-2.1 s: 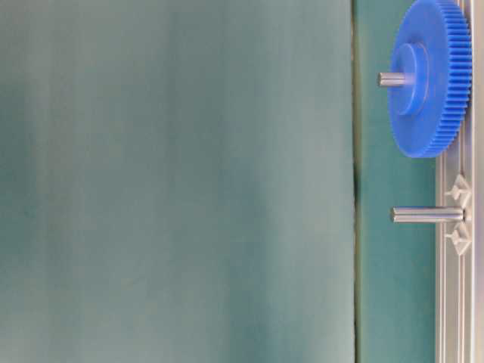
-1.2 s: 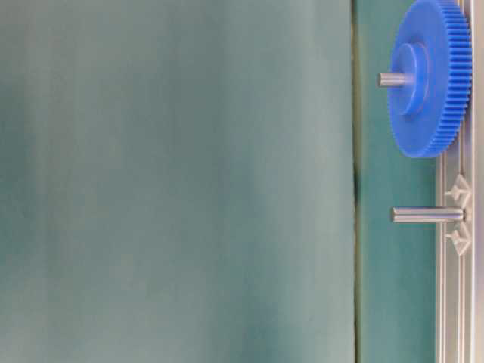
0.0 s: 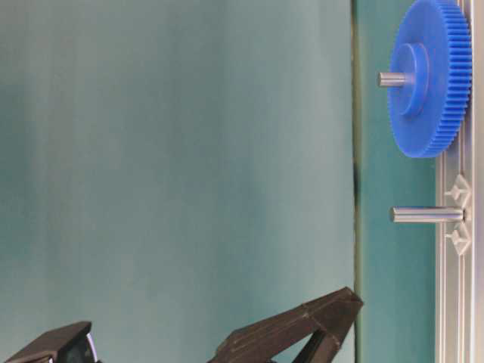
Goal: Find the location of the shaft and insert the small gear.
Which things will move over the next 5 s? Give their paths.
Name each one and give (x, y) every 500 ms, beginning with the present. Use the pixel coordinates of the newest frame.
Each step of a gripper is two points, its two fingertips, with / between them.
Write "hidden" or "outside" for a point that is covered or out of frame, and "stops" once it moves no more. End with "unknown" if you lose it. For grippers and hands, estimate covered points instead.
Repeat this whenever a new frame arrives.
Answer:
black robot gripper: (358, 299)/(351, 292) (397, 291)/(391, 282) (435, 292)/(429, 284) (468, 293)/(463, 284) (481, 281)/(478, 272) (482, 278)/(482, 269) outside outside outside outside outside

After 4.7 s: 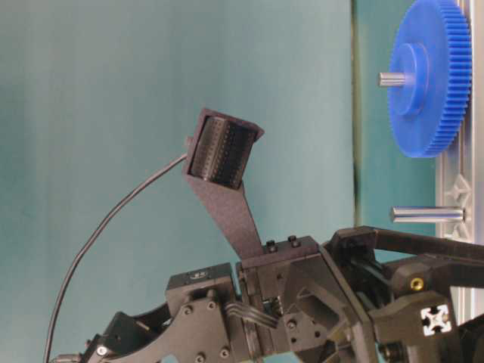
small blue gear: hidden hidden hidden hidden hidden hidden hidden hidden hidden (420, 222) (392, 219)
black robot gripper: outside outside outside outside outside outside outside outside outside (416, 228)/(402, 213) (387, 224)/(375, 211)

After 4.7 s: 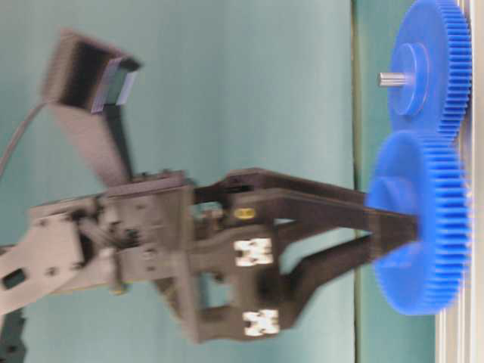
small blue gear: (420, 222) (371, 216) (323, 210) (293, 206) (333, 203) (363, 210) (383, 215) (392, 214) stops
black robot gripper: (416, 228)/(402, 213) (366, 221)/(356, 209) (317, 214)/(309, 205) (285, 209)/(279, 202) (328, 205)/(320, 198) (359, 212)/(350, 205) (380, 217)/(371, 210) (390, 215)/(381, 208) stops

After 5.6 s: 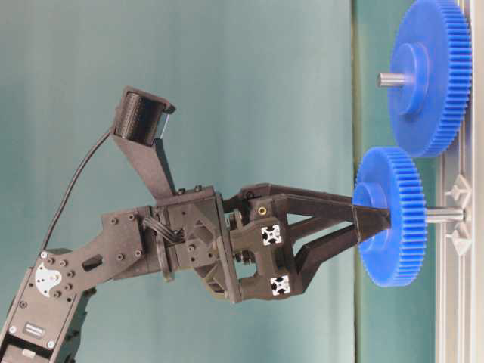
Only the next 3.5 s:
small blue gear: (390, 216) (418, 216) (423, 216) (425, 216) stops
black robot gripper: (389, 219)/(380, 212) (414, 217)/(405, 210) (421, 218)/(412, 211) (401, 213)/(394, 208) (380, 209)/(374, 204) (359, 204)/(355, 201) (345, 210)/(342, 207) (332, 217)/(328, 215)

